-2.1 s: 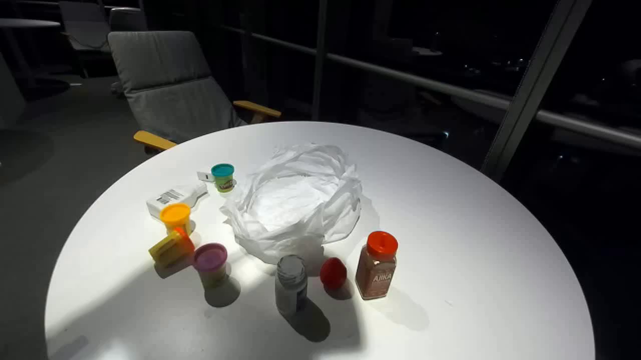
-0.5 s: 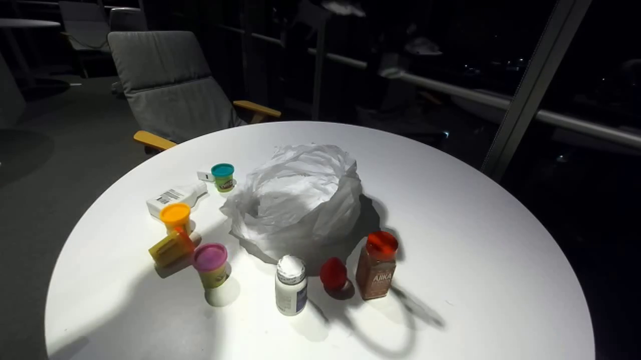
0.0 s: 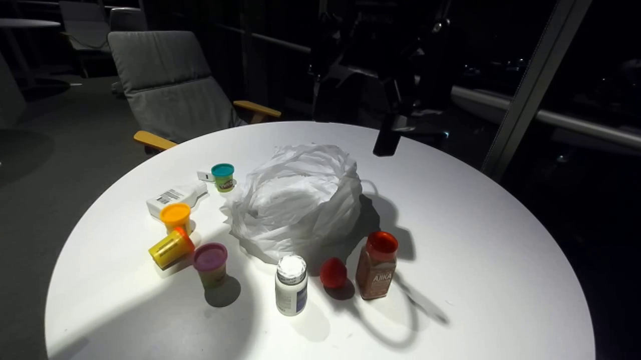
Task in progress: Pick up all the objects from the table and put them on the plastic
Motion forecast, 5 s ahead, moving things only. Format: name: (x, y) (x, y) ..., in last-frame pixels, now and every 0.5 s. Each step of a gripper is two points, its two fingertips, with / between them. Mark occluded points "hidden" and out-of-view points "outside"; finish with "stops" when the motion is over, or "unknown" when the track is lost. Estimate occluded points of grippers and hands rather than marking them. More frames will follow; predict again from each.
spice jar with red lid: (376, 266) (376, 266) (376, 266) (376, 266) (376, 261) (379, 227) (358, 184) (310, 166) (313, 187) (323, 196) (324, 196)
gripper: (386, 156)/(327, 125) (386, 161)/(327, 130) (385, 220)/(342, 178) (395, 268)/(365, 221) (390, 277)/(372, 243) (395, 263)/(383, 239) (365, 166)/(351, 154) (303, 146)/(291, 137) (317, 193)/(305, 182) (331, 180)/(310, 164) (320, 157)/(289, 148)

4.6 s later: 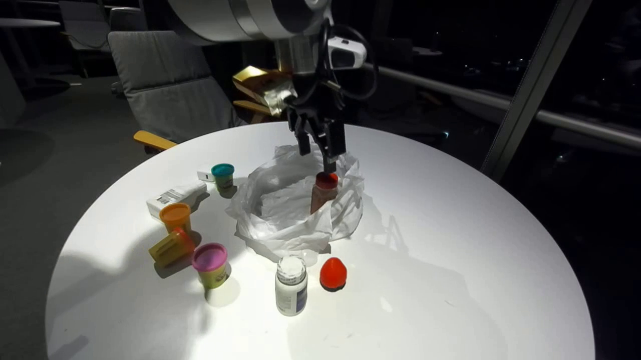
white pill bottle: (291, 286) (291, 286) (291, 286) (291, 286) (294, 285) (299, 284) (292, 250) (275, 199) (279, 195) (294, 208) (298, 213)
gripper: (330, 172)/(307, 155) (315, 168)/(282, 158) (339, 266)/(286, 235) (321, 290)/(269, 251) (320, 286)/(275, 249) (306, 295)/(283, 274) (310, 268)/(288, 249) (277, 176)/(257, 166) (288, 202)/(271, 188) (300, 211)/(284, 197) (309, 220)/(287, 202)

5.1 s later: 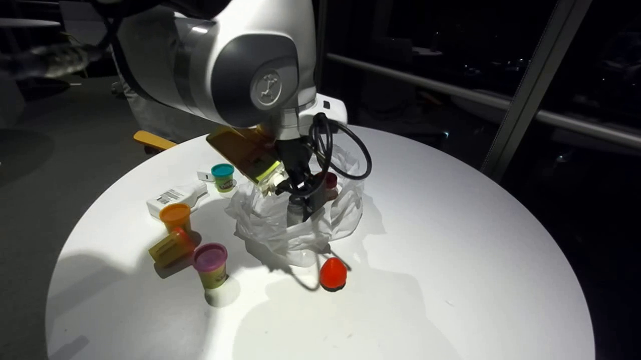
red toy strawberry: (334, 274) (334, 274) (334, 274) (334, 274) (334, 274) (334, 274) hidden hidden hidden (333, 229) (277, 175)
gripper: (308, 216)/(281, 195) (319, 237)/(270, 223) (369, 267)/(304, 256) (338, 293)/(287, 267) (356, 280)/(313, 252) (363, 293)/(323, 262) (366, 293)/(327, 261) (353, 302)/(322, 274) (356, 287)/(337, 271) (358, 244)/(339, 232) (286, 179)/(270, 172)

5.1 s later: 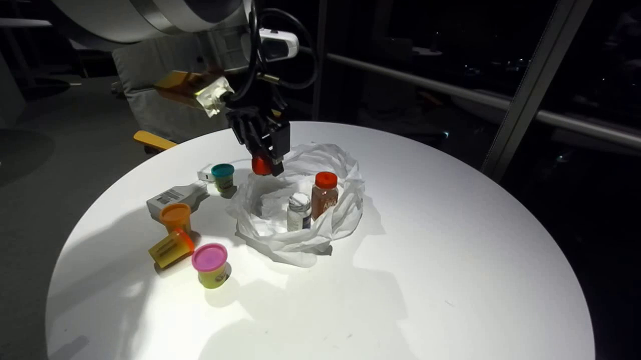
red toy strawberry: (262, 163) (272, 182) (269, 204) (276, 207) (276, 207) hidden (276, 207) stops
play-dough tub with pink lid: (211, 265) (211, 265) (211, 265) (211, 265) (211, 265) (211, 265) (212, 266) (217, 270) (224, 229) (240, 186) (269, 183)
gripper: (278, 172)/(263, 166) (288, 191)/(271, 182) (298, 191)/(265, 175) (273, 195)/(235, 177) (272, 252)/(231, 225) (244, 266)/(207, 236) (228, 276)/(191, 244) (227, 277)/(207, 260) (224, 242)/(205, 227) (260, 167)/(242, 157) (289, 168)/(273, 159)

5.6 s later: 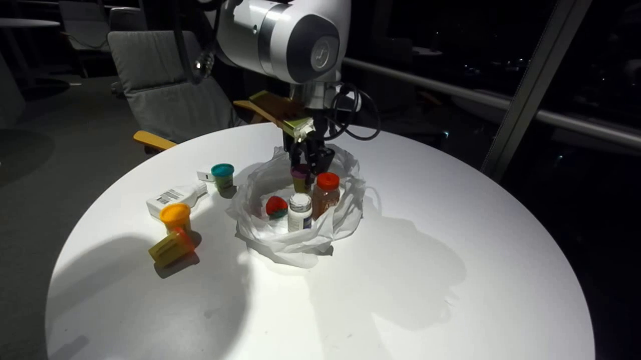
gripper: (310, 184)/(296, 173) (312, 185)/(292, 169) (281, 145)/(255, 127) (249, 179)/(222, 159) (227, 226)/(193, 207) (212, 236)/(177, 217) (214, 231)/(178, 213) (190, 211)/(152, 200) (190, 208)/(149, 198) (193, 219)/(151, 209) (189, 221)/(165, 215)

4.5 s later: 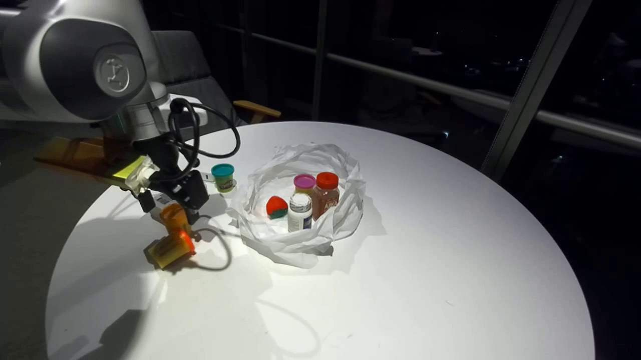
play-dough tub with light orange lid: (177, 221) (178, 218) (184, 179) (228, 128) (259, 158) (265, 175) (271, 179) (277, 184) stops
gripper: (193, 219)/(151, 209) (189, 221)/(164, 215) (195, 174)/(173, 171) (240, 116)/(221, 116) (267, 160)/(251, 157) (273, 174)/(259, 169) (282, 181)/(268, 175) (275, 157)/(251, 150) (211, 170)/(187, 164) (221, 223)/(195, 208) (203, 245)/(173, 227)

